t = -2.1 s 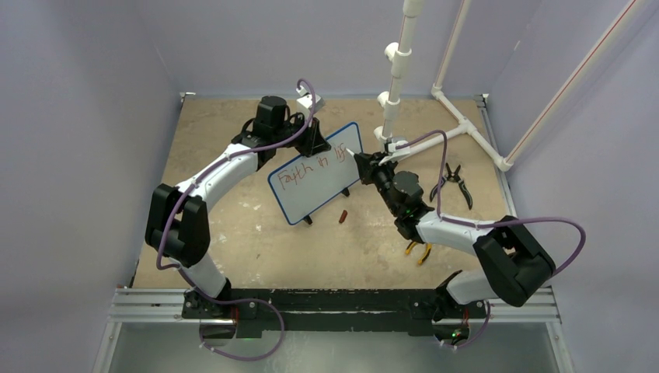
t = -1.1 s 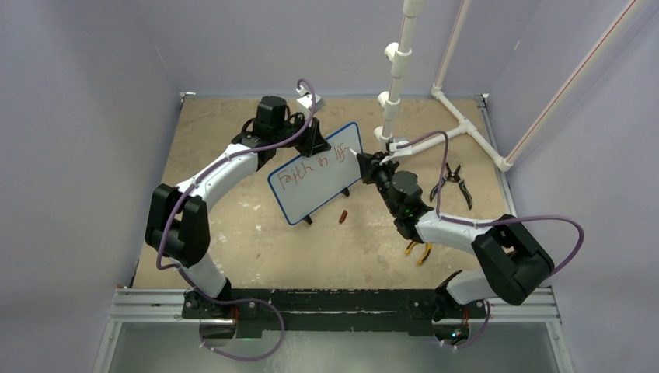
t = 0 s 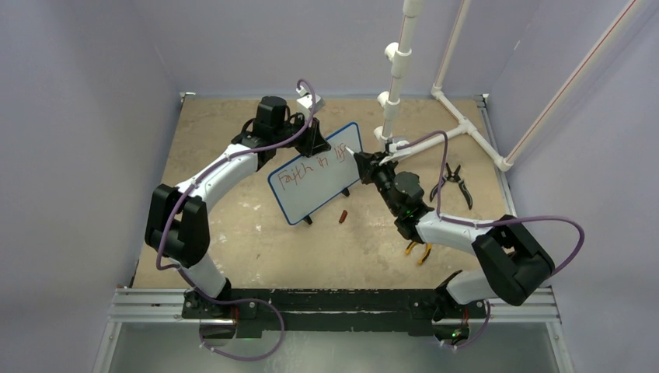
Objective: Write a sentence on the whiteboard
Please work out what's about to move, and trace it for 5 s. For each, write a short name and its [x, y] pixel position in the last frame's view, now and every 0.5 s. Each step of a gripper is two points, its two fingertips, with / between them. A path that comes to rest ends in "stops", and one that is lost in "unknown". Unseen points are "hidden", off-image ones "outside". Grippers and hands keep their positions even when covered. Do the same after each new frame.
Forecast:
white marker: [355, 155] [356, 159] [362, 157] [369, 155] [374, 161] [372, 165] [369, 171] [367, 169] stops
robot's left gripper: [330, 146]/[331, 147] [330, 146]/[331, 147] [330, 146]/[331, 147] [332, 143]/[342, 151] [340, 143]/[347, 149] [341, 145]/[347, 152] [343, 152]/[348, 160] stops
robot's right gripper: [356, 153]/[357, 152] [357, 158]/[359, 157] [361, 157]/[362, 157] [371, 154]/[373, 154] [375, 159]/[376, 158] [374, 163]/[376, 162] [370, 168]/[371, 167] [368, 167]/[369, 166] stops

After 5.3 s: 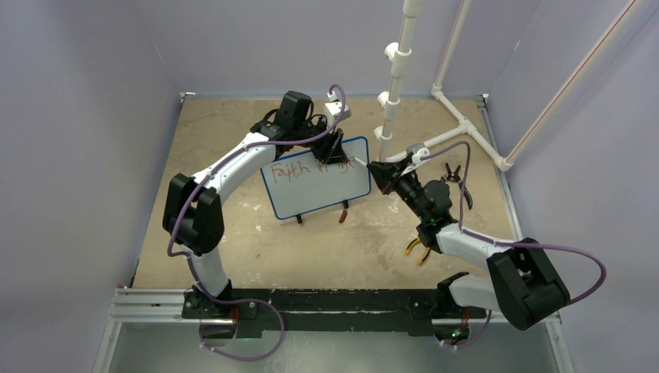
robot's left gripper: [343, 152]/[348, 159] [337, 147]/[345, 158] [341, 153]/[342, 154] [340, 153]/[341, 154] [340, 153]/[341, 154] [340, 153]/[341, 154] [339, 153]/[340, 154] [339, 152]/[340, 153] [338, 151]/[339, 152] [338, 151]/[339, 152] [329, 142]/[336, 150]

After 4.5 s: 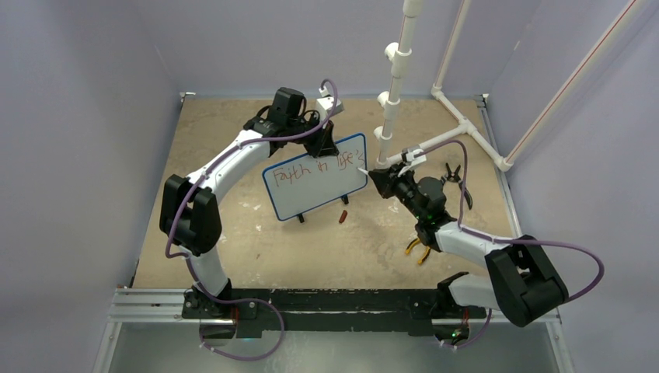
white marker: [370, 173] [375, 171] [366, 183] [328, 204] [303, 205] [301, 204] [297, 206] [299, 205] [300, 203] [301, 210] [303, 211]
robot's left gripper: [338, 151]/[339, 152] [327, 141]/[335, 150] [297, 128]/[313, 141] [269, 162]/[289, 173] [266, 175]/[276, 180] stops
robot's right gripper: [370, 170]/[372, 170] [375, 169]/[377, 168] [366, 182]/[367, 181] [327, 203]/[328, 202] [301, 202]/[302, 200] [301, 199]/[302, 198] [296, 202]/[298, 201] [300, 202]/[301, 201] [301, 198]/[302, 197] [303, 206]/[304, 205] [296, 207]/[297, 206]

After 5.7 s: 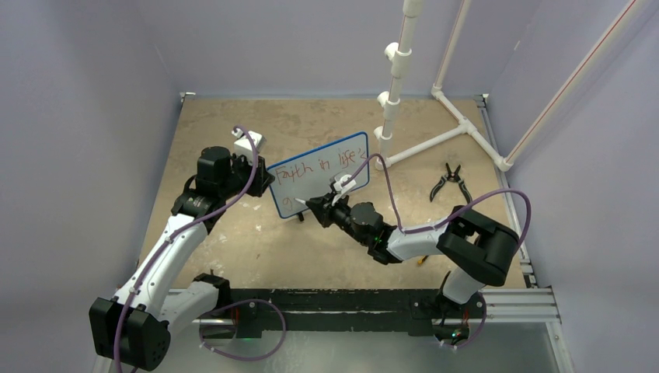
white marker: [307, 203] [305, 201] [306, 204] [309, 198] [311, 198] [313, 199] [312, 197] [312, 199] [313, 199] [316, 194] [323, 189]
robot's right gripper: [307, 201]/[308, 200] [306, 197]/[307, 196] [307, 201]/[308, 200] [309, 199]/[311, 198] [310, 192]/[312, 191] [314, 196]/[315, 195] [311, 194]/[312, 193] [314, 198]/[316, 197] [315, 197]/[316, 196] [314, 191]/[315, 190] [323, 186]/[324, 185]

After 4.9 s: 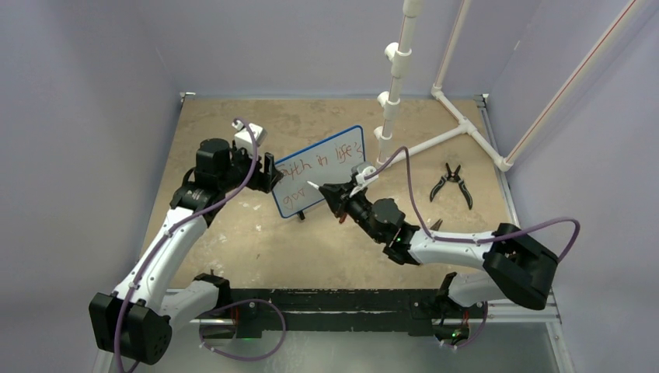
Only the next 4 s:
white marker: [320, 189] [340, 189] [326, 193] [319, 190] [323, 188] [323, 188] [322, 191] [320, 192] [321, 178]
robot's left gripper: [264, 165]/[282, 174] [282, 150]/[300, 162] [289, 155]/[301, 163] stops
robot's right gripper: [321, 185]/[322, 185] [340, 186]/[342, 185] [326, 191]/[327, 190] [318, 186]/[320, 185] [322, 185]/[323, 183] [323, 184]/[324, 183] [319, 188]/[320, 187] [320, 190]/[321, 189] [322, 175]/[323, 174]

